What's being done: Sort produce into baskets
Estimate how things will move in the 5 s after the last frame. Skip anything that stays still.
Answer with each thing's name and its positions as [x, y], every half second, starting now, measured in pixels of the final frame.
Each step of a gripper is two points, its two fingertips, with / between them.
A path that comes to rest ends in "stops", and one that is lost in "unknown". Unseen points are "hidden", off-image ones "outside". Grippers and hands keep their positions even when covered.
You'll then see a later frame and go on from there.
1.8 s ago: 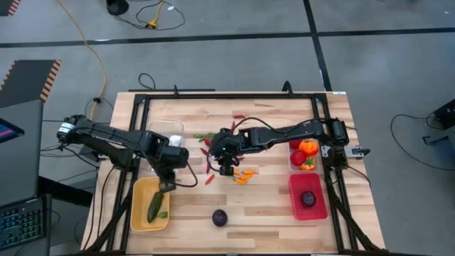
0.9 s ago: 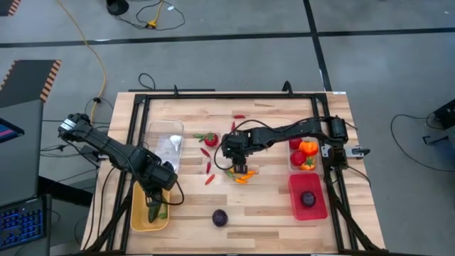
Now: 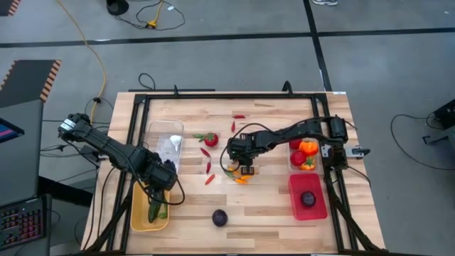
robot's left gripper: [160, 181]/[161, 189] [162, 181]/[163, 189] [163, 181]/[164, 188] [168, 180]/[169, 188] [172, 180]/[172, 188] [172, 180]/[172, 188] [172, 179]/[172, 187] [172, 178]/[173, 186] stops

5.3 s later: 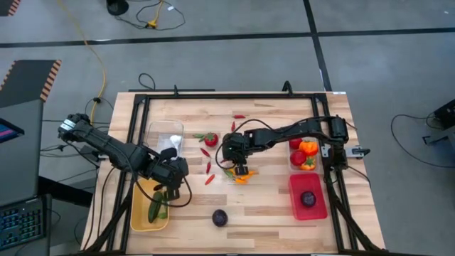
red chili pepper: [226, 160] [208, 157] [204, 156] [200, 157] [197, 161] [195, 164] hidden [163, 206] stops
robot's left gripper: [184, 173]/[185, 181] [193, 161]/[195, 169] [195, 155]/[197, 163] [196, 155]/[197, 157] [196, 159]/[196, 159] [175, 179]/[175, 179] [151, 191]/[152, 194] [151, 188]/[152, 197] [153, 186]/[154, 195] [155, 183]/[156, 192] [156, 181]/[157, 191]
robot's right gripper: [231, 159]/[231, 158] [213, 159]/[213, 157] [205, 157]/[205, 155] [205, 156]/[205, 154] [205, 158]/[205, 151] [205, 159]/[206, 147] [206, 147]/[208, 135] [208, 135]/[211, 125] [209, 128]/[213, 118] [210, 138]/[213, 128] [209, 142]/[213, 132]

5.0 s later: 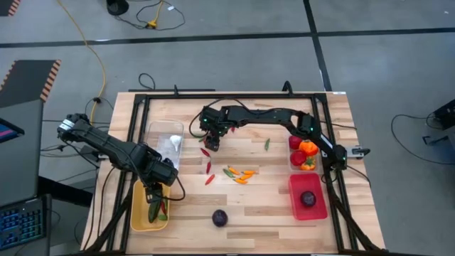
robot's left gripper: [156, 181]/[157, 191] [159, 177]/[161, 186] [160, 176]/[162, 185] [160, 176]/[162, 185] [161, 175]/[162, 184] [161, 175]/[162, 184] [161, 175]/[162, 184] [161, 174]/[163, 183] [161, 174]/[163, 183] [161, 174]/[163, 183] [166, 173]/[168, 183]

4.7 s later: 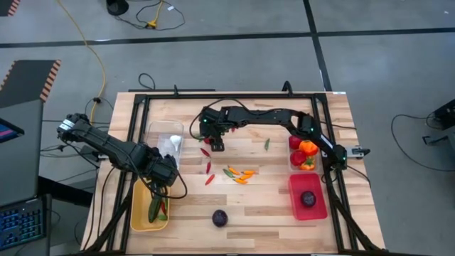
red tomato: [210, 138] [208, 138] [207, 138] [209, 136] [213, 134] [226, 139] [238, 147] [247, 158] [257, 169] [263, 171] [264, 162]
robot's left gripper: [162, 174]/[164, 183] [173, 167]/[176, 176] [168, 156]/[170, 165] [164, 149]/[166, 157] [171, 149]/[172, 158] [173, 146]/[175, 154] [176, 149]/[178, 157] stops
robot's right gripper: [210, 143]/[210, 132] [213, 146]/[212, 135] [206, 144]/[208, 133] [205, 142]/[207, 132] [204, 140]/[207, 131] [205, 137]/[209, 129] [204, 137]/[209, 128] [214, 138]/[218, 128] [232, 141]/[237, 130] [240, 158]/[245, 147] [246, 160]/[253, 149]

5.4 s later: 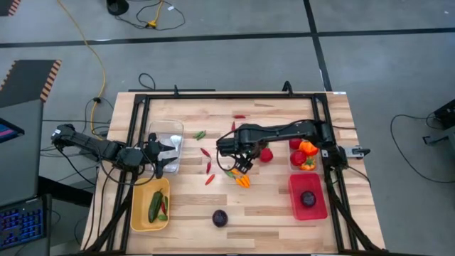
red tomato: [265, 155] [268, 158] [268, 158] [267, 161] [267, 162] [268, 162] [274, 156] [284, 147] [292, 144] [299, 142] [287, 142]
robot's right gripper: [252, 162]/[261, 149] [260, 158]/[270, 145] [263, 162]/[274, 150] [262, 165]/[273, 154] [262, 166]/[272, 155] [263, 166]/[272, 155] [266, 162]/[274, 150] [284, 149]/[294, 137] [291, 145]/[301, 133] [296, 144]/[307, 133] [296, 145]/[307, 133]

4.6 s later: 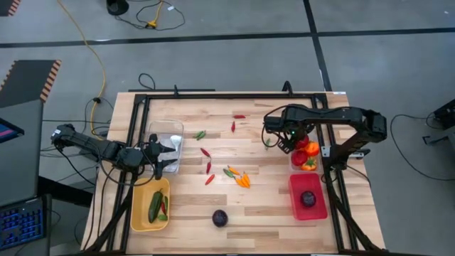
red tomato: [301, 142] [284, 142] [266, 142] [244, 146] [227, 150] [227, 149] [228, 150] hidden hidden [299, 142] [301, 144]
green chili pepper: [267, 144] [260, 145] [253, 145] hidden hidden hidden hidden hidden hidden [237, 143] [237, 143]
robot's right gripper: [296, 144]/[307, 133] [295, 145]/[308, 132] [299, 145]/[310, 133] [265, 135]/[278, 125] [233, 135]/[243, 122] [223, 154]/[227, 139] [229, 159]/[232, 144] [231, 158]/[233, 146] [251, 155]/[254, 142] [284, 146]/[291, 135] [297, 147]/[305, 138]

